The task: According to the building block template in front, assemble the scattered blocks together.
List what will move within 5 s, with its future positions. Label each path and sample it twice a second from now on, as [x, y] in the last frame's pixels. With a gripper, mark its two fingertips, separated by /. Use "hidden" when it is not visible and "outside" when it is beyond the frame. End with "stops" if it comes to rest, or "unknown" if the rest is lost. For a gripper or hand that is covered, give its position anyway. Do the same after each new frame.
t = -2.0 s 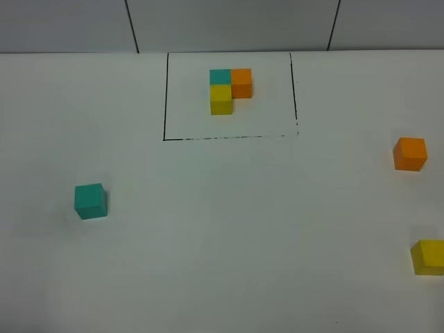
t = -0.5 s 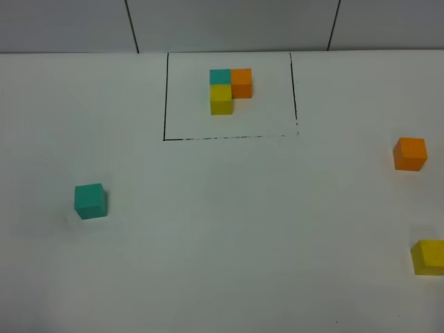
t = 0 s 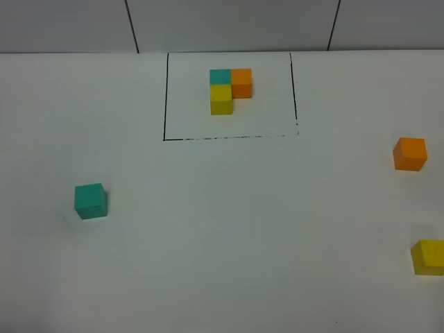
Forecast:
teal cube: [91, 201] [91, 201] [91, 201] [91, 201] [91, 201] [91, 201] [91, 201] [91, 201] [91, 180] [68, 157] [124, 145]
left gripper: outside [36, 194]/[0, 198] [70, 194]/[22, 198] [96, 195]/[40, 200] [99, 194]/[43, 202] [102, 195]/[47, 204] [107, 202]/[54, 210] [114, 208]/[69, 214] [107, 190]/[75, 186] [81, 168]/[55, 152] [128, 169]/[118, 145]

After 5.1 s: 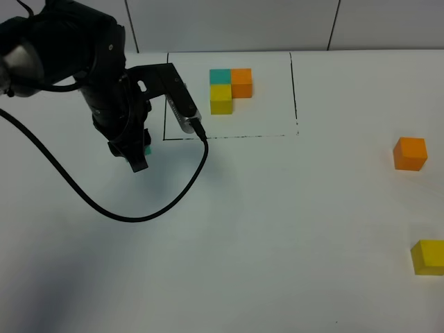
teal cube: [138, 142] [177, 144] [217, 150] [227, 159] stops
left gripper: [140, 169]/[135, 144] [173, 169]/[178, 143] [208, 175]/[222, 149] [219, 184]/[232, 157] [222, 184]/[233, 157] [225, 179]/[234, 152] [229, 164]/[233, 139] [150, 123]/[158, 101] [67, 114]/[75, 91] outside outside

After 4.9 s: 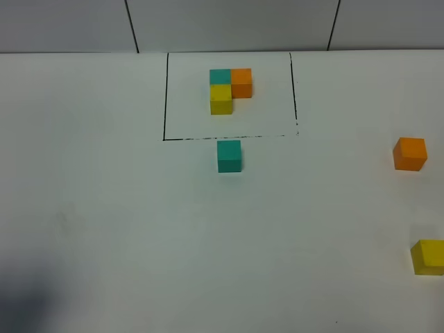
right gripper: outside outside outside outside outside outside outside outside [397, 148]/[443, 146] [395, 153]/[443, 151] [394, 158]/[443, 156]

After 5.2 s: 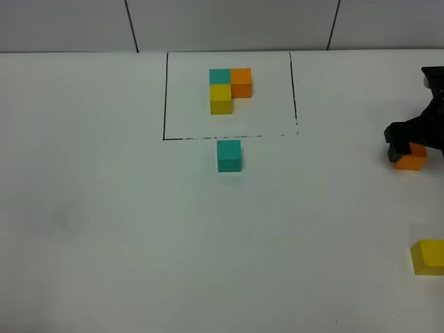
orange cube: [410, 154] [416, 154] [390, 150] [319, 152] [280, 151] [273, 152] [271, 153] [267, 153] [264, 153] [259, 154] [253, 156]
right gripper: [393, 161]/[443, 158] [401, 162]/[437, 161] [378, 159]/[403, 147] [322, 165]/[321, 143] [289, 165]/[279, 141] [282, 166]/[272, 142] [280, 167]/[271, 143] [275, 168]/[268, 143] [271, 169]/[264, 144] [266, 171]/[260, 145] [260, 173]/[255, 148]

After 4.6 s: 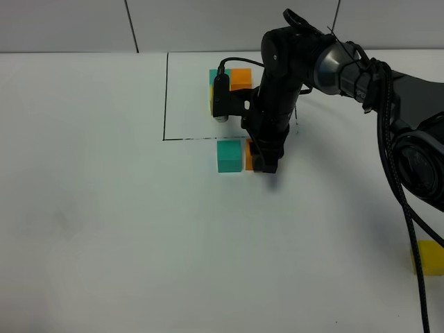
yellow cube: [429, 257] [429, 257] [429, 257] [429, 257] [429, 257] [429, 257] [429, 257] [429, 257] [421, 253] [384, 241] [282, 208]
right gripper: [264, 171]/[259, 146] [259, 174]/[254, 148] [261, 175]/[254, 148] [258, 177]/[259, 148] [284, 178]/[302, 147] [334, 178]/[374, 147] [368, 214]/[411, 195] [399, 260]/[438, 254] [403, 262]/[439, 260] [369, 249]/[403, 249] [266, 216]/[298, 216]

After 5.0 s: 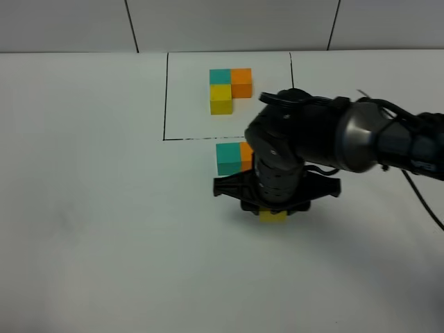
yellow cube: [273, 205] [240, 196] [229, 190] [229, 186] [230, 184] [231, 182] stops
right gripper: [257, 212]/[289, 212] [225, 204]/[255, 202] [215, 199]/[244, 197] [214, 195]/[242, 194] [215, 193]/[244, 192] [216, 191]/[245, 190] [217, 190]/[246, 189] [217, 189]/[246, 189] [217, 189]/[246, 188] stops

